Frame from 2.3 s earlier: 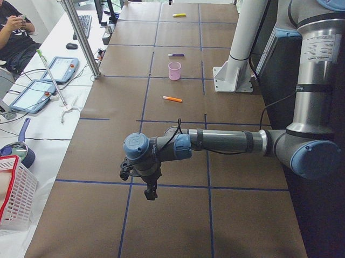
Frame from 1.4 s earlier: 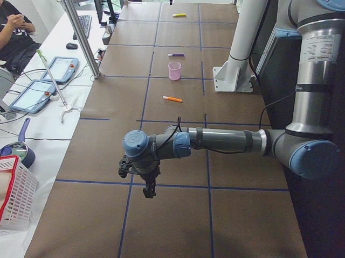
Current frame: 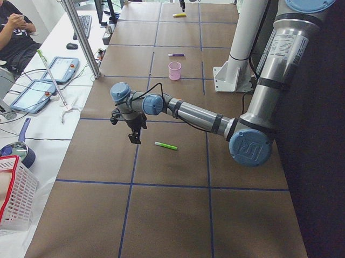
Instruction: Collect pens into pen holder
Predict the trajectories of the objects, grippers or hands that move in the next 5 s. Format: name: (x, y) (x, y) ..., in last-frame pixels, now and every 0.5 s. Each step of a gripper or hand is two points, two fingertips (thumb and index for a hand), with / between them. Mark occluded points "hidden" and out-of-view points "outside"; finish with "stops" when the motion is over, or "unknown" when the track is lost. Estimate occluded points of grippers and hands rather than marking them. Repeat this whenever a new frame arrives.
robot's left gripper: (140, 144)/(145, 130) (141, 143)/(147, 129) (141, 143)/(147, 129) (142, 143)/(148, 129) (144, 142)/(150, 129) (151, 141)/(157, 129) (156, 151)/(162, 139) (157, 152)/(163, 140) (158, 152)/(164, 140) (159, 151)/(165, 139) (160, 149)/(164, 141)

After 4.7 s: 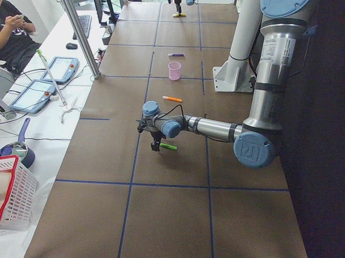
green pen: (166, 146) (166, 145) (166, 144) (166, 143) (159, 127) (152, 106) (152, 76) (160, 63) (166, 61) (171, 60) hidden
robot's left gripper: (159, 151)/(165, 139) (160, 148)/(164, 141) (161, 147)/(163, 143) (161, 144)/(162, 142) (158, 134)/(159, 132) (146, 105)/(147, 103) (148, 75)/(149, 74) (158, 62)/(160, 60) (164, 55)/(165, 53) (167, 57)/(168, 55) (168, 60)/(170, 59)

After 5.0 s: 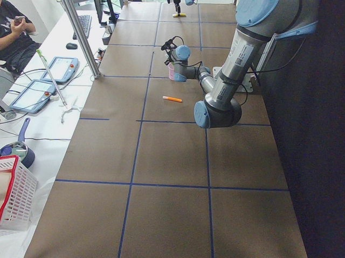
yellow pen: (179, 15) (179, 15) (179, 15) (179, 15) (179, 15) (179, 15) (179, 15) (179, 15) (177, 14) (171, 17) (166, 19)
hand on the left: (14, 21)/(24, 19) (22, 25)/(30, 25) (29, 29)/(35, 30) (35, 32)/(39, 34) outside outside outside (7, 16)/(11, 12) (11, 16)/(14, 14) (19, 27)/(23, 27) (28, 38)/(31, 39)
hand on the right: (25, 22)/(22, 26) (29, 22)/(29, 26) (32, 22)/(36, 26) (38, 21)/(44, 24) (52, 16)/(57, 19) (63, 13)/(66, 17) (53, 27)/(55, 31) (44, 39)/(45, 43) (43, 39)/(44, 43) (42, 40)/(43, 43) (40, 41)/(42, 44)
robot's left gripper: (168, 60)/(170, 59) (167, 62)/(172, 58) (163, 62)/(171, 53) (154, 68)/(161, 58) (156, 81)/(161, 70) (160, 88)/(166, 78) (162, 91)/(168, 81) (163, 92)/(168, 82) (163, 93)/(169, 83) (167, 98)/(173, 89) (170, 100)/(176, 91)
robot's right gripper: (179, 16)/(177, 12) (179, 16)/(177, 12) (179, 16)/(177, 12) (179, 16)/(177, 12) (179, 16)/(177, 12) (179, 16)/(177, 12) (179, 16)/(178, 14) (179, 16)/(178, 15) (176, 15)/(176, 14) (167, 12)/(166, 11) (160, 18)/(160, 17)

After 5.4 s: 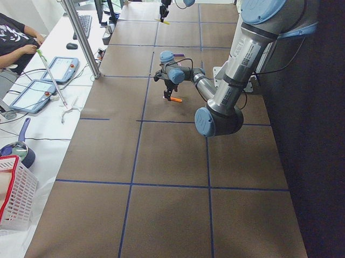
yellow pen: (162, 21) (167, 29) (171, 36) (174, 43) (169, 47) (165, 51) (163, 53) hidden hidden hidden hidden
hand on the left: (34, 46)/(38, 49) (32, 44)/(36, 46) (30, 41)/(35, 43) (28, 39)/(33, 41) stops
robot's right gripper: (161, 23)/(161, 22) (165, 26)/(164, 25) (169, 35)/(169, 34) (175, 46)/(174, 45) (177, 50)/(176, 49) (168, 52)/(167, 51) (162, 60)/(161, 59) (166, 63)/(165, 62) (169, 64)/(168, 63) (170, 65)/(169, 64) (171, 64)/(168, 60)

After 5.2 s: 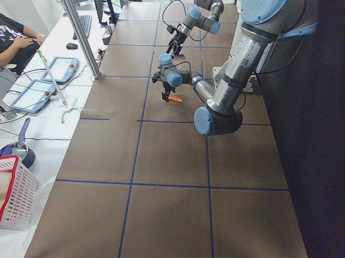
orange pen: (172, 99) (172, 99) (172, 99) (167, 92) (161, 84) (156, 76) (152, 62) (149, 54) (152, 51) (155, 47) (160, 53)
robot's left gripper: (168, 102)/(174, 93) (168, 102)/(174, 94) (169, 101)/(172, 97) (170, 100)/(171, 98) (162, 95)/(163, 93) (153, 76)/(154, 74) (149, 63)/(150, 61) (146, 55)/(147, 53) (150, 50)/(150, 48) (152, 49)/(153, 46) (160, 54)/(161, 51)
robot's right gripper: (170, 60)/(167, 54) (168, 50)/(166, 45) (166, 44)/(163, 37) (165, 42)/(163, 36) (167, 44)/(165, 37) (170, 47)/(169, 40) (172, 51)/(171, 43) (172, 55)/(172, 48) (173, 58)/(173, 51) stops

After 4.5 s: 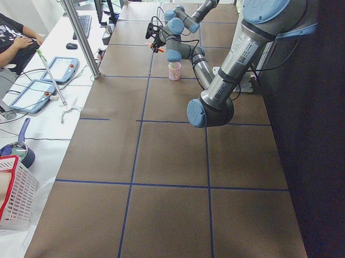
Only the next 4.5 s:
orange pen: (155, 47) (160, 53) (165, 58) (169, 63) (171, 65) (173, 68) (175, 70) stops
robot's left gripper: (152, 49)/(153, 46) (160, 54)/(161, 51) (169, 59)/(169, 57) (167, 64)/(167, 62) (171, 65)/(171, 63) (171, 64)/(172, 62) (170, 66)/(173, 55) (164, 67)/(167, 56) (153, 73)/(156, 62) (143, 78)/(145, 66)

